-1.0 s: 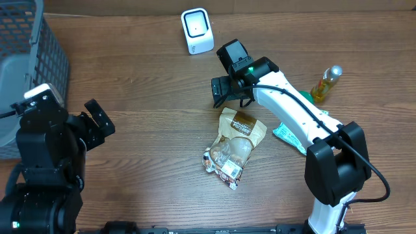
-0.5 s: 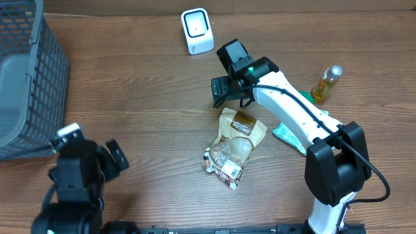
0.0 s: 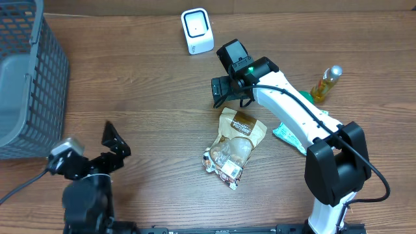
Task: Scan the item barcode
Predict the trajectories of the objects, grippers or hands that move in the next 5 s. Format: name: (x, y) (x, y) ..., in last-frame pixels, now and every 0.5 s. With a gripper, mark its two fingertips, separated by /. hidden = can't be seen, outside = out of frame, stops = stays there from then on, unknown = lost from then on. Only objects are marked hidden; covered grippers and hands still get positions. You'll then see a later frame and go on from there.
robot's left gripper: (77, 139)/(108, 122) (65, 132)/(98, 129) (88, 132)/(116, 125) (99, 143)/(128, 132) stops
robot's right gripper: (219, 93)/(249, 89) (219, 93)/(249, 89) (219, 93)/(249, 89) (219, 93)/(249, 89) (219, 93)/(249, 89) (219, 93)/(249, 89) (215, 98)/(244, 93) (207, 89)/(239, 82) (267, 61)/(307, 60) (331, 116)/(372, 119) (322, 137)/(357, 140)

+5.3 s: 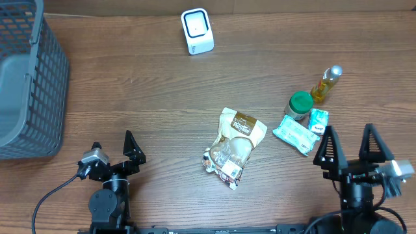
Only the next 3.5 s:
robot's right gripper: (331, 128)/(368, 125) (322, 127)/(356, 121) (307, 126)/(337, 123) (298, 130)/(327, 131) stops

